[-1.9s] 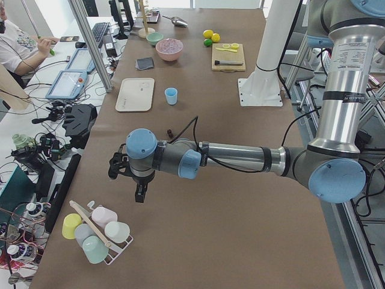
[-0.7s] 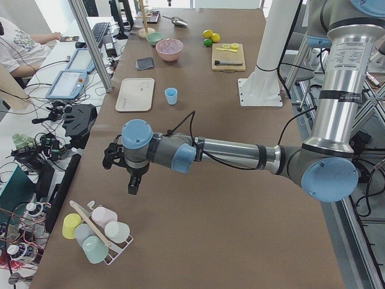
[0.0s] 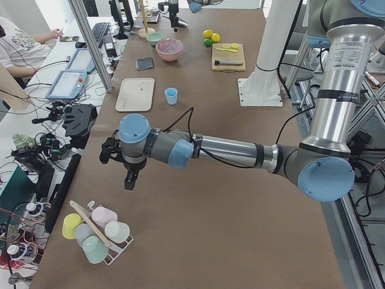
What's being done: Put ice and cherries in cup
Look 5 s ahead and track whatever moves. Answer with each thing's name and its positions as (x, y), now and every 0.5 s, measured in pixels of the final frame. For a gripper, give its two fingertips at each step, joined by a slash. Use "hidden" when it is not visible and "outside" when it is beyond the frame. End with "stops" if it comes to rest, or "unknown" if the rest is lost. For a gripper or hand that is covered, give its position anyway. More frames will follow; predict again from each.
pink bowl of ice: (170, 49) (170, 49) (170, 49) (172, 49) (175, 47) (178, 46) stops
clear ice cube: (170, 49) (170, 49) (171, 49) (172, 48) (175, 47) (178, 47) stops
clear ice cube: (170, 51) (170, 51) (171, 51) (172, 50) (175, 49) (178, 48) stops
clear ice cube: (171, 49) (171, 49) (171, 49) (173, 49) (176, 48) (179, 47) stops
right gripper: (176, 32)/(176, 31) (178, 38)/(178, 37) (180, 45)/(180, 44) (181, 48)/(179, 46) (180, 47)/(176, 44) (179, 46)/(173, 42) (178, 46)/(172, 41) (180, 48)/(172, 44) (181, 49)/(174, 45) stops

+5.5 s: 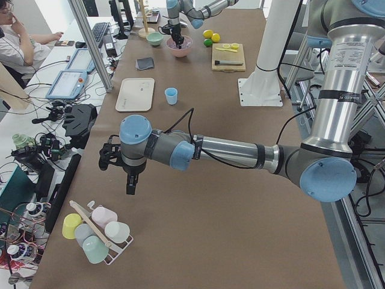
clear ice cube: (179, 48) (178, 48) (177, 48) (177, 63) (177, 78) (177, 86) (174, 88) (171, 90) hidden hidden hidden
right gripper: (180, 49)/(178, 47) (179, 49)/(177, 47) (177, 50)/(175, 48) (177, 65)/(176, 63) (177, 80)/(177, 78) (177, 88)/(177, 86) (174, 90)/(174, 87) (170, 92)/(171, 89) (172, 85)/(173, 83) (176, 76)/(176, 73) (182, 63)/(182, 60)

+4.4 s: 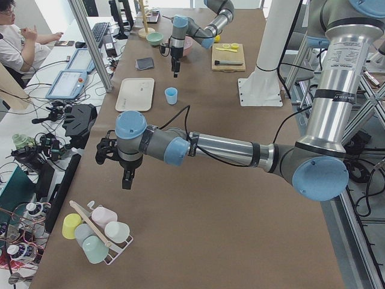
right gripper: (176, 78)/(175, 75) (182, 64)/(181, 62) (187, 52)/(186, 48) (181, 47)/(176, 41) (178, 47)/(172, 41) (178, 48)/(171, 44) (178, 48)/(173, 43) (180, 49)/(175, 45) stops

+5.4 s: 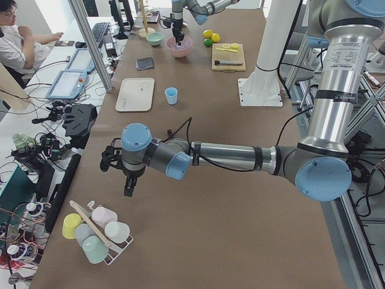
clear ice cube: (179, 44) (178, 56) (176, 69) (173, 80) (170, 86) hidden hidden hidden hidden hidden hidden
right gripper: (180, 45)/(177, 43) (178, 58)/(177, 55) (176, 71)/(176, 67) (173, 82)/(173, 79) (170, 89)/(171, 85) (170, 89)/(171, 85) (170, 86)/(171, 81) (169, 67)/(169, 63) (175, 58)/(173, 53) (180, 49)/(176, 44) (182, 46)/(177, 40)

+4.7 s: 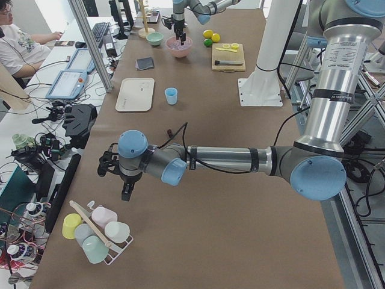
clear ice cube: (180, 46) (180, 46) (180, 46) (179, 47) (179, 47) (178, 46) (176, 50) (173, 59) (171, 69) (171, 80) (170, 84)
right gripper: (183, 45)/(177, 40) (181, 46)/(176, 40) (180, 47)/(175, 42) (180, 47)/(176, 44) (180, 48)/(177, 46) (179, 48)/(177, 45) (177, 52)/(176, 49) (172, 61)/(173, 58) (170, 71)/(172, 68) (171, 82)/(172, 79) (170, 86)/(171, 83)

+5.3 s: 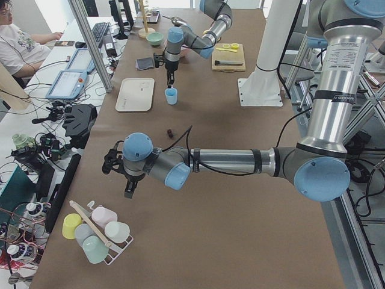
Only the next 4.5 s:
left gripper: (128, 198)/(129, 195) (127, 191)/(128, 188) (126, 184)/(128, 180) (136, 162)/(137, 159) (148, 136)/(150, 133) (155, 127)/(156, 123) (160, 131)/(161, 127) (167, 137)/(168, 132) (169, 135)/(170, 132) (170, 132)/(170, 130)
right gripper: (169, 88)/(170, 85) (168, 81)/(170, 77) (168, 73)/(169, 69) (177, 50)/(177, 46) (188, 23)/(187, 19) outside outside outside outside outside

